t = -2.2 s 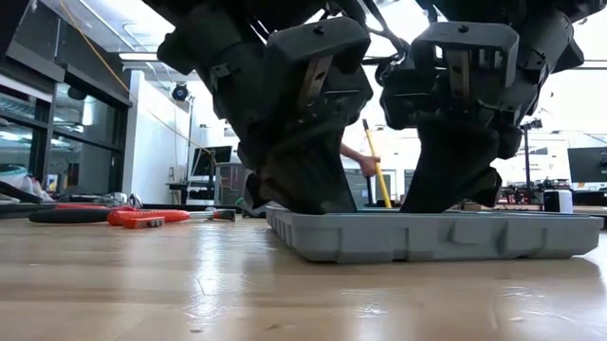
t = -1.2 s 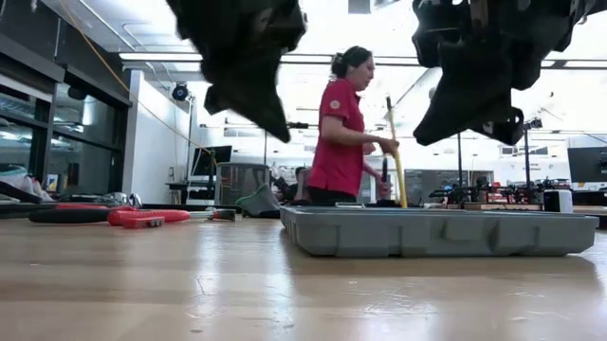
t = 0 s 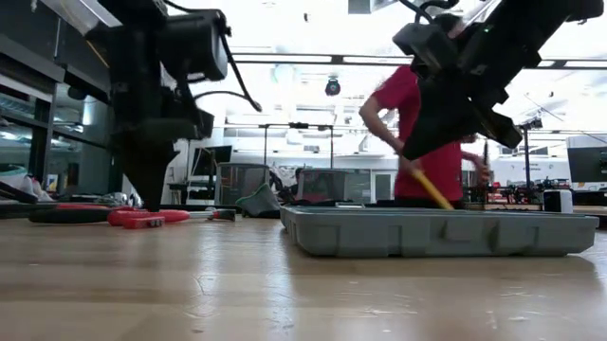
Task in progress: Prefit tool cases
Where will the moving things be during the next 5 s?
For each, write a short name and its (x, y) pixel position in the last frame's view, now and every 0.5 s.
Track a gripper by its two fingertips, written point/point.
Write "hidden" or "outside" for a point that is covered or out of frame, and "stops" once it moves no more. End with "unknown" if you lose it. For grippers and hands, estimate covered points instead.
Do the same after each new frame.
small red bit holder: (143, 223) (165, 224) (175, 226) (176, 226) (179, 228) (181, 230) (181, 230) (181, 230) (182, 230) stops
robot's left gripper: (157, 210)/(157, 210) (179, 218)/(179, 218) (180, 205)/(180, 205) (169, 234)/(169, 234) (194, 226)/(194, 226) (195, 214)/(195, 214) (177, 182)/(169, 178) (194, 209)/(160, 209) (192, 240)/(156, 243) (196, 238)/(167, 240) (182, 254)/(168, 255)

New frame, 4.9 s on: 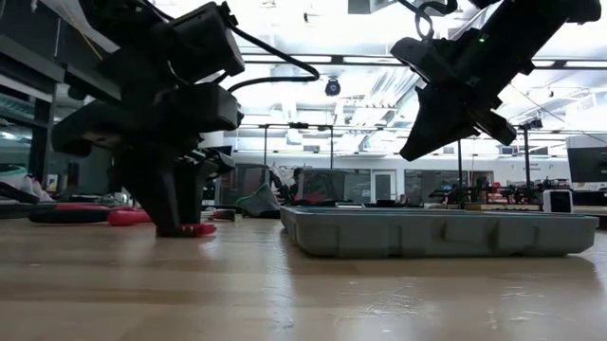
small red bit holder: (186, 230) (188, 229) (190, 229) (190, 229) (193, 229) (196, 228) (197, 228) stops
robot's left gripper: (184, 251)/(169, 252) (191, 249)/(172, 250) (209, 240)/(188, 241) (222, 234)/(199, 239) (223, 235)/(208, 237) (221, 235)/(210, 237) (221, 235)/(211, 236) (215, 237)/(203, 239) (209, 230)/(198, 229) (213, 230)/(202, 231) (206, 242)/(200, 244)
robot's right gripper: (405, 158)/(405, 158) (405, 158)/(405, 158) (404, 158)/(404, 158) (404, 158)/(404, 158) (404, 157)/(404, 157) (403, 157)/(403, 157) (403, 157)/(403, 157) (403, 157)/(403, 157) (403, 157)/(403, 157) (403, 163)/(403, 163) (400, 174)/(400, 174)

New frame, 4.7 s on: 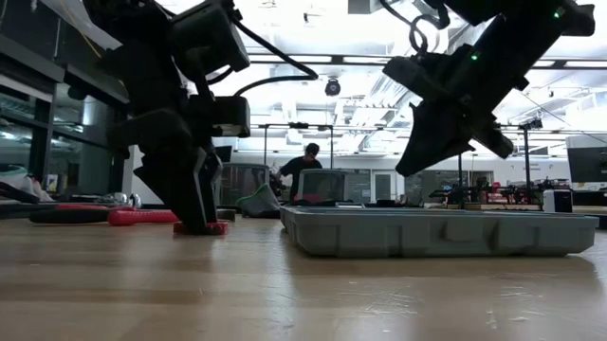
small red bit holder: (201, 228) (203, 227) (219, 196) (234, 165) (291, 145) (330, 149) (331, 153) (318, 175) (316, 190) (315, 203) (315, 215)
robot's left gripper: (213, 238)/(203, 241) (198, 245)/(196, 246) (196, 224)/(193, 223) (245, 170)/(242, 165) (302, 144)/(303, 136) (348, 171)/(352, 165) (332, 163)/(335, 156) (324, 185)/(327, 178) (348, 194)/(352, 188) (336, 207)/(340, 202) (316, 242)/(319, 240)
robot's right gripper: (401, 174)/(401, 174) (400, 174)/(400, 174) (402, 176)/(402, 176) (401, 175)/(401, 175) (416, 154)/(416, 154) (453, 152)/(453, 152) (471, 141)/(471, 141) (490, 138)/(490, 138) (473, 145)/(473, 145) (476, 151)/(476, 151) (476, 151)/(476, 151)

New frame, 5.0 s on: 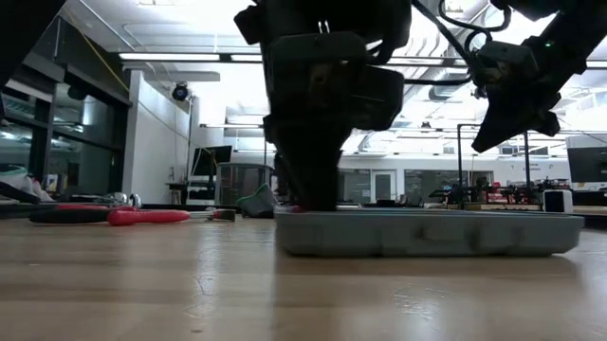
small red bit holder: (315, 215) (304, 214) (307, 214) (318, 214) (330, 214) stops
gray plastic tool case: (428, 232) (411, 231) (416, 231) (432, 232) (451, 233) stops
robot's left gripper: (316, 242)/(319, 240) (305, 243)/(307, 241) (319, 243)/(322, 241) (328, 244)/(330, 240) (340, 242)/(343, 238) (341, 240)/(346, 232) (339, 239)/(345, 228) (338, 238)/(344, 224) (337, 237)/(344, 224) (336, 228)/(343, 214) (337, 203)/(347, 186)

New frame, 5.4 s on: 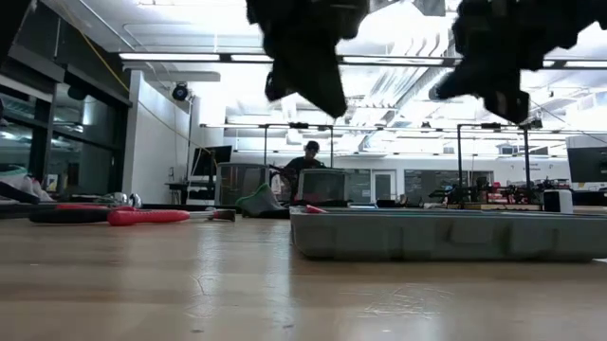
robot's left gripper: (338, 114)/(340, 111) (307, 161)/(307, 161) (320, 174)/(320, 174) (323, 176)/(323, 176) (320, 207)/(320, 207) (319, 204)/(319, 204) (320, 197)/(320, 197) (314, 223)/(314, 223) (322, 217)/(322, 217) (318, 210)/(318, 210) (316, 216)/(316, 216)
robot's right gripper: (438, 99)/(438, 99) (401, 141)/(401, 141) (353, 174)/(353, 174) (365, 189)/(365, 189) (366, 206)/(366, 206) (367, 216)/(367, 216) (370, 232)/(370, 232) stops

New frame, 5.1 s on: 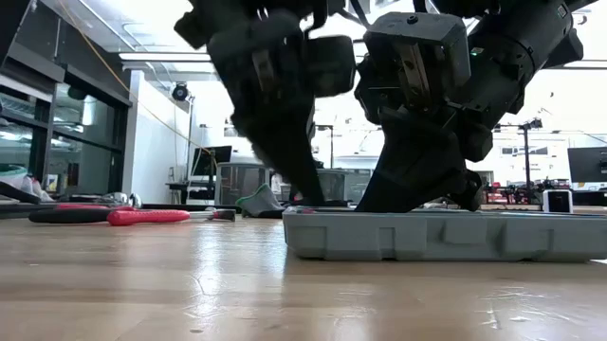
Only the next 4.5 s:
small red bit holder: (325, 216) (325, 216) (324, 216) (325, 215) (330, 213) (337, 212) (342, 211) (351, 212) (356, 212) (356, 212)
gray plastic tool case: (448, 235) (448, 235) (445, 234) (448, 237) (457, 242) (459, 242) (462, 243) stops
robot's left gripper: (321, 202)/(321, 202) (315, 167)/(315, 166) (307, 221)/(307, 221) (305, 226)/(305, 226) (314, 218)/(314, 218) (323, 214)/(323, 214) (318, 217)/(318, 217) (315, 184)/(315, 184) (284, 219)/(284, 219) (302, 206)/(302, 206)
robot's right gripper: (370, 236)/(370, 236) (369, 236)/(369, 236) (364, 235)/(364, 235) (363, 235)/(363, 235) (364, 236)/(364, 236) (361, 233)/(361, 233) (363, 233)/(363, 233) (383, 210)/(383, 210) (495, 179)/(495, 179) outside

